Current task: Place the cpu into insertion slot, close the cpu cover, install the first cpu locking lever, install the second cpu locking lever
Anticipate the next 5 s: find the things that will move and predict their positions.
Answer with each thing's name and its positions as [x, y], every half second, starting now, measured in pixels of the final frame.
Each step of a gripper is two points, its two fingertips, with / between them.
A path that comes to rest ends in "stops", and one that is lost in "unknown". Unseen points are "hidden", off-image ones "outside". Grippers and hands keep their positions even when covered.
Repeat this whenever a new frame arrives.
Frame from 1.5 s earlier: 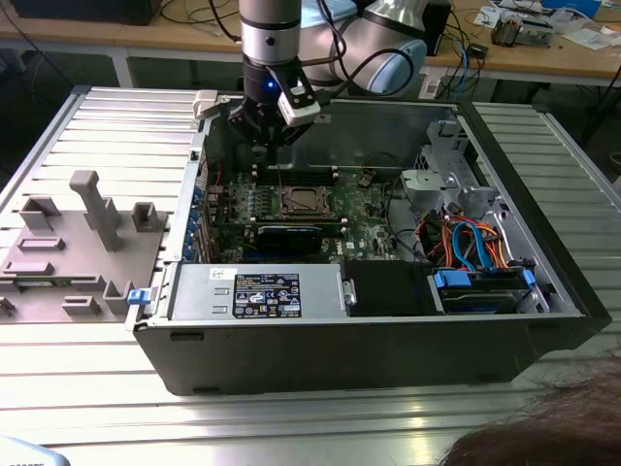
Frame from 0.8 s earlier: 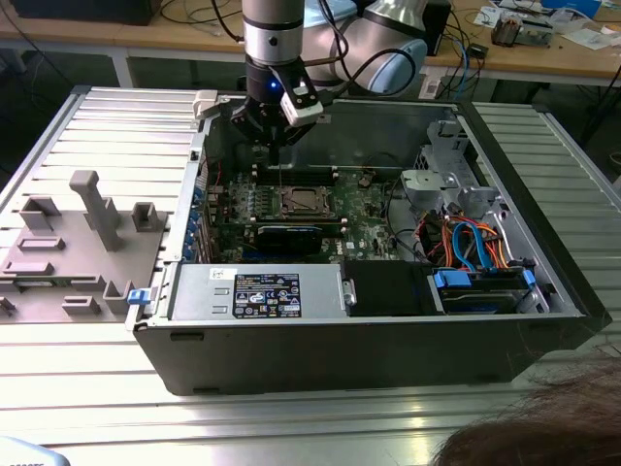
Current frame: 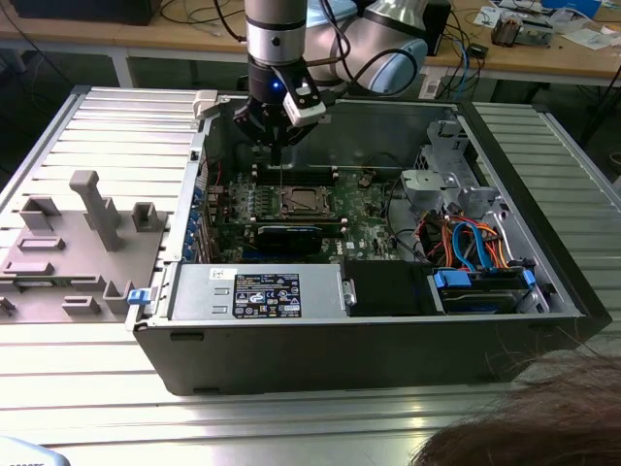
metal cpu locking lever: [281, 174] [282, 174] [282, 174] [295, 176] stops

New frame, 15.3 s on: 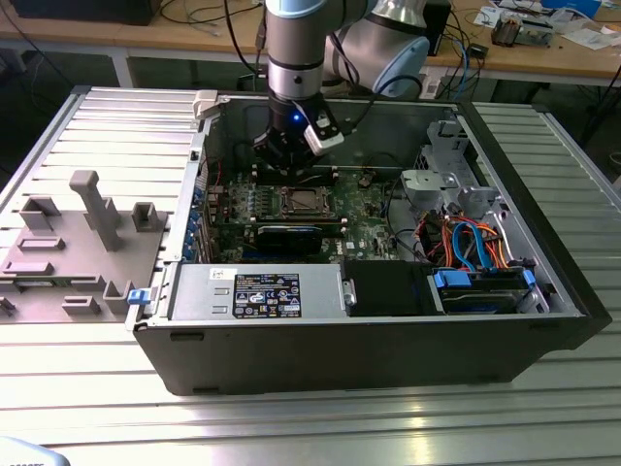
gripper: [291, 184]/[290, 184] [294, 186]/[293, 186] [298, 187]/[298, 187] [304, 188]/[304, 188] [309, 189]/[309, 189] [313, 189]/[312, 189] [318, 189]/[317, 189] [318, 187]/[318, 187] [317, 183]/[317, 183] [307, 182]/[306, 182] [301, 182]/[301, 182]

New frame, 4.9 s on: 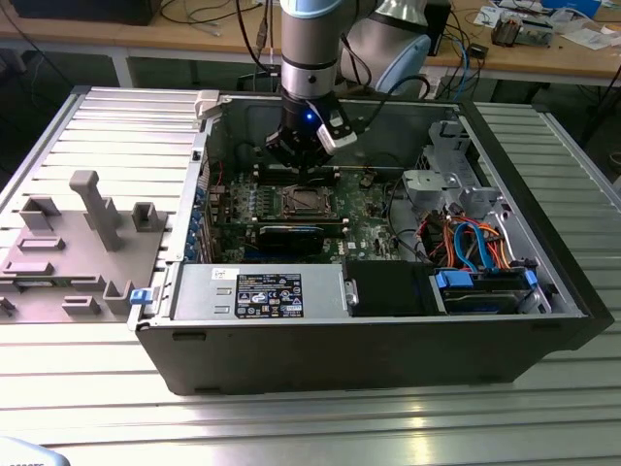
gripper: [301, 182]/[301, 182] [302, 182]/[302, 182] [304, 182]/[304, 182] [307, 183]/[307, 183] [309, 184]/[309, 184] [310, 184]/[310, 184] [310, 184]/[310, 184] stops

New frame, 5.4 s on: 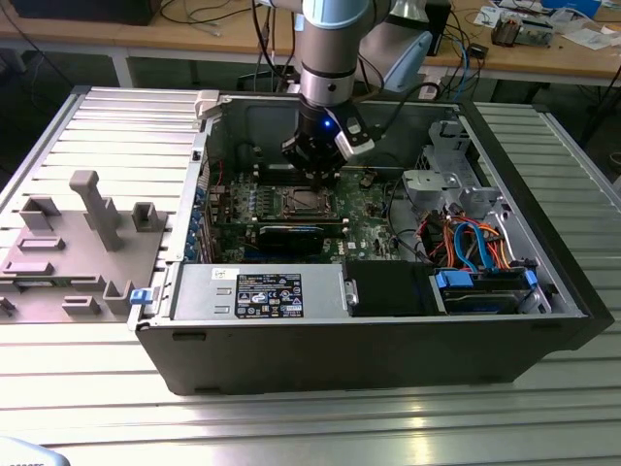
gripper: [315, 188]/[315, 188] [315, 188]/[315, 188] [316, 187]/[315, 187] [314, 185]/[314, 185] [304, 185]/[303, 185] [298, 184]/[298, 184] [298, 183]/[298, 183] [299, 183]/[298, 183] [301, 184]/[301, 184] [305, 185]/[305, 185] [308, 185]/[308, 185]

